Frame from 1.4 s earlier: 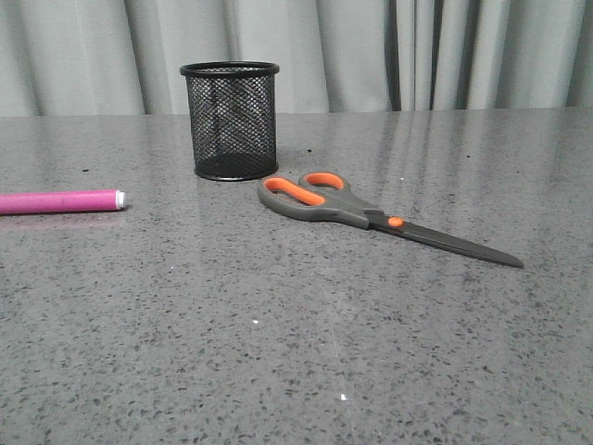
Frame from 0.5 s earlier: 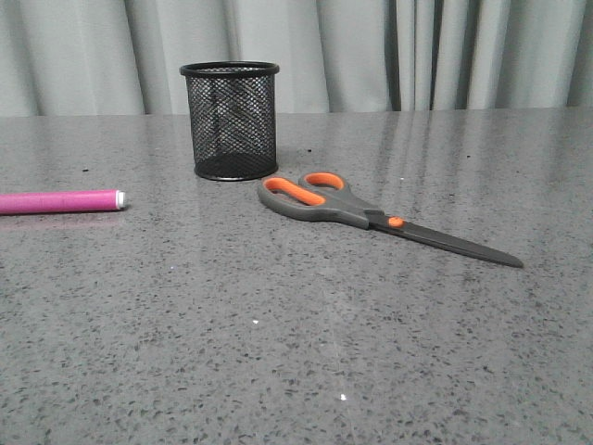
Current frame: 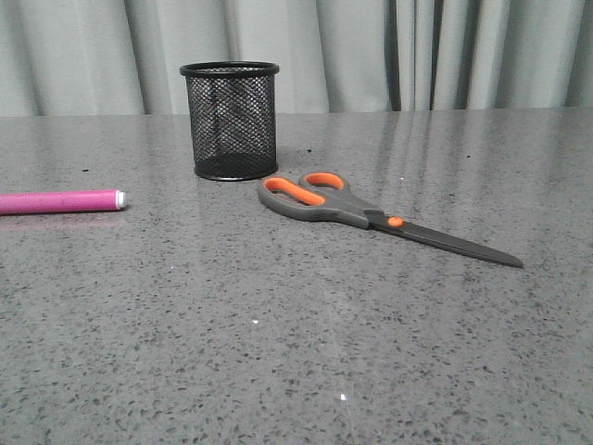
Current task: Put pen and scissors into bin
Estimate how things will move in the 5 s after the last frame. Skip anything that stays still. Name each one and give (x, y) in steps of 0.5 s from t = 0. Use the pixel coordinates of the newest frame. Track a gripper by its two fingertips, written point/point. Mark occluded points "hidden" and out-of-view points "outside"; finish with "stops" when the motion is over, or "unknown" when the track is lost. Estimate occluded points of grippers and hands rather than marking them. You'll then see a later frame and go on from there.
pink pen: (46, 202) (46, 202) (46, 202) (46, 202) (46, 202) (46, 202) (46, 202) (55, 178) (99, 58) hidden (257, 27)
robot's left gripper: outside outside outside outside outside outside (57, 165)/(40, 187) (67, 187)/(53, 203) (96, 97)/(93, 101) outside outside

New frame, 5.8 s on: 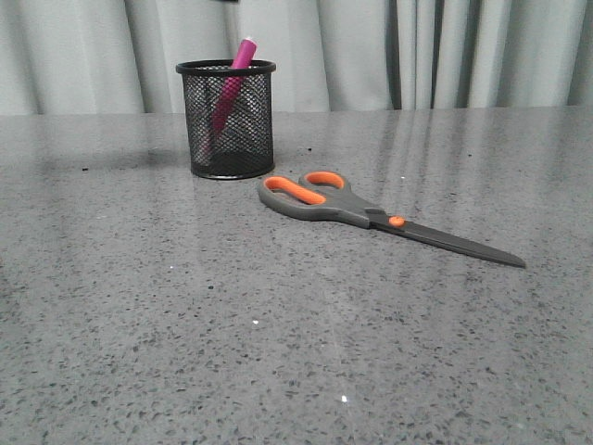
grey and orange scissors: (378, 217) (378, 217) (378, 217) (378, 217) (378, 217) (377, 217) (374, 215) (341, 86) (284, 0) (236, 1) (219, 35)
robot's right gripper: outside outside outside (383, 145)/(418, 130) (353, 197)/(383, 179) (344, 218)/(373, 198) (348, 214)/(361, 205) (312, 13)/(331, 10) outside outside (198, 34)/(219, 31)

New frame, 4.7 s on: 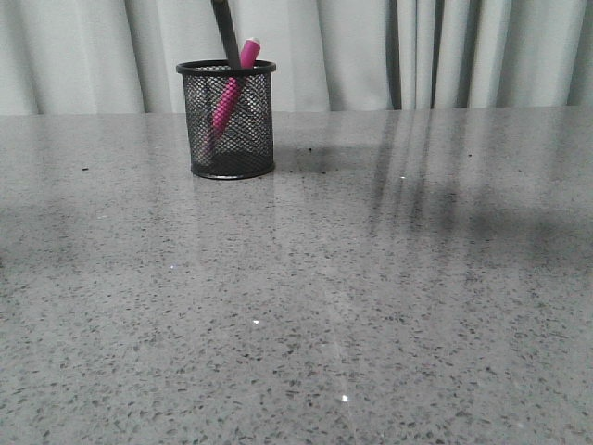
grey and orange scissors: (221, 2) (217, 57) (214, 71) stops
robot's right gripper: outside (203, 48)/(223, 45) (205, 52)/(239, 47) outside outside outside stops

